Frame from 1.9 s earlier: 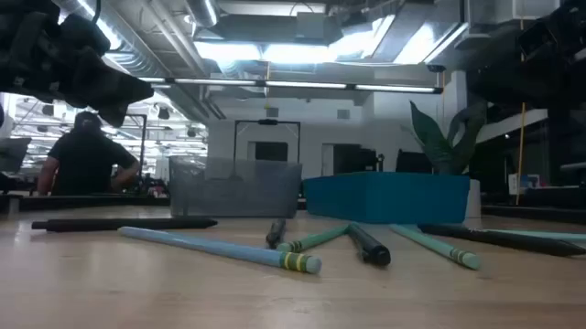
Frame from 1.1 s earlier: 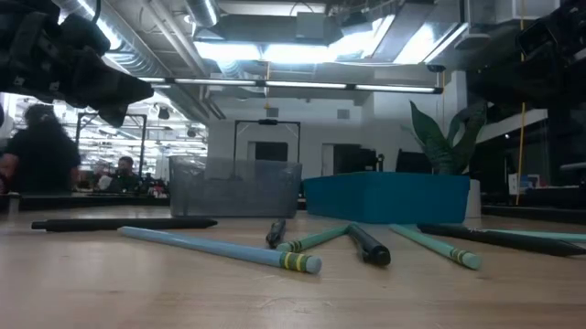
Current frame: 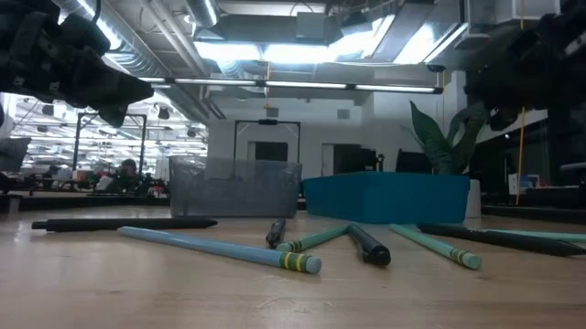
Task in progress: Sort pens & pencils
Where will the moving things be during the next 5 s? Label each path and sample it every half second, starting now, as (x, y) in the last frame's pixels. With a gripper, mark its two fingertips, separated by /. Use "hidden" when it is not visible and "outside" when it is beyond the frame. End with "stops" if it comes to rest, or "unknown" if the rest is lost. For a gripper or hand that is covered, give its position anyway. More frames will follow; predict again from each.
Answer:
robot's left gripper: (154, 95)/(151, 92) (158, 53)/(155, 48) (156, 32)/(153, 26) outside outside outside outside outside stops
robot's right gripper: (467, 85)/(461, 93) (453, 47)/(450, 57) (462, 19)/(457, 30) outside outside outside outside/(525, 6) outside outside outside outside

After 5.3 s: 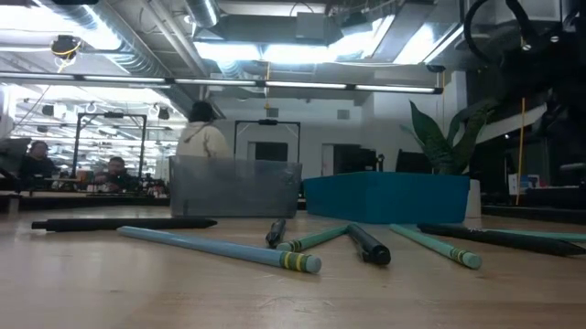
green pencil: (554, 237) (554, 237) (554, 237) (554, 237) (554, 237) (555, 235) (566, 219) (564, 153) (506, 128) (453, 135) (409, 142)
robot's right gripper: outside outside/(580, 198) outside outside outside outside outside outside (499, 128)/(498, 129) (446, 146)/(446, 147) (390, 142)/(391, 143)

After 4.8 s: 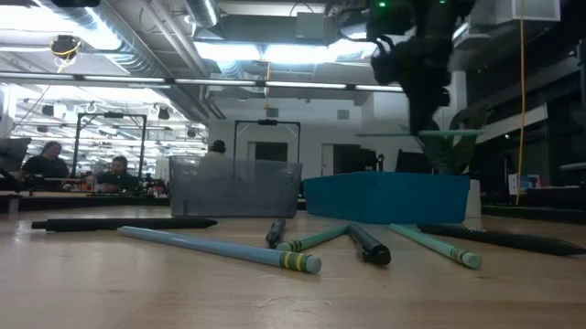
green pencil: (420, 133) (391, 156) (379, 168) hidden hidden hidden hidden hidden hidden hidden hidden
robot's left gripper: (143, 0)/outside (145, 3)/outside (143, 5)/outside (141, 6)/(143, 1) (140, 6)/(142, 1) (138, 9)/(140, 3) (137, 10)/(139, 5) (137, 10)/(139, 5) (130, 42)/(132, 39) (116, 68)/(118, 67) (130, 64)/(131, 65)
robot's right gripper: (410, 137)/(410, 138) (385, 168)/(386, 168) (371, 170)/(372, 170) (374, 185)/(375, 186) (374, 190)/(375, 190) (371, 192)/(376, 194) (371, 152)/(377, 159) (405, 112)/(406, 121) (407, 165)/(420, 171) (350, 147)/(376, 158) (405, 155)/(443, 165)

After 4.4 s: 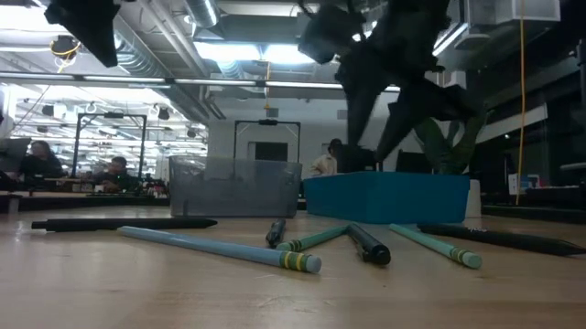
green pencil: (436, 246) (436, 246) (436, 246) (436, 246) (436, 246) (436, 246) (435, 245) (434, 245) (424, 230) (416, 146) (417, 89)
robot's left gripper: (113, 68)/(115, 67) (129, 65)/(130, 65) (133, 62)/(134, 63) (136, 60)/(137, 60) stops
robot's right gripper: (352, 150)/(375, 160) (400, 151)/(438, 162) (396, 163)/(425, 170) (418, 199)/(444, 203) (418, 212)/(443, 216) (420, 257)/(448, 259) (420, 256)/(448, 259) (428, 257)/(441, 258) (415, 230)/(423, 231) (413, 146)/(420, 146) (412, 92)/(417, 92)

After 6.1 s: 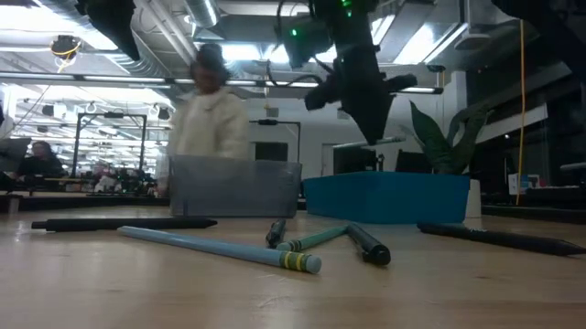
green pencil: (369, 143) (373, 154) (377, 165) (379, 172) hidden hidden hidden hidden hidden hidden hidden
robot's right gripper: (375, 147)/(377, 147) (381, 154)/(383, 153) (387, 175)/(389, 174) (377, 179)/(380, 178) (377, 179)/(386, 175) (347, 120)/(359, 121) (346, 23)/(368, 31) (281, 71)/(312, 79) (291, 141)/(319, 144) (297, 167)/(325, 168) (304, 205)/(333, 205)

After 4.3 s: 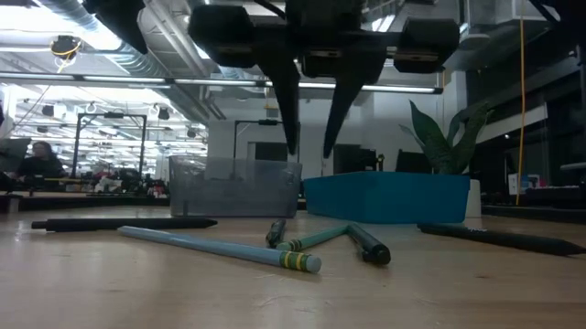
green pencil: (315, 239) (315, 239) (315, 239) (315, 239) (315, 239) (305, 230) (292, 219) (322, 148) (337, 128) (332, 104) (320, 101)
robot's right gripper: (297, 151)/(324, 153) (304, 186)/(331, 187) (306, 214)/(335, 214) (307, 237)/(337, 237) (300, 249)/(330, 250) (307, 250)/(312, 250) (294, 222)/(299, 222) (322, 144)/(328, 144) (337, 127)/(342, 127) (331, 105)/(335, 105) (319, 100)/(323, 100)

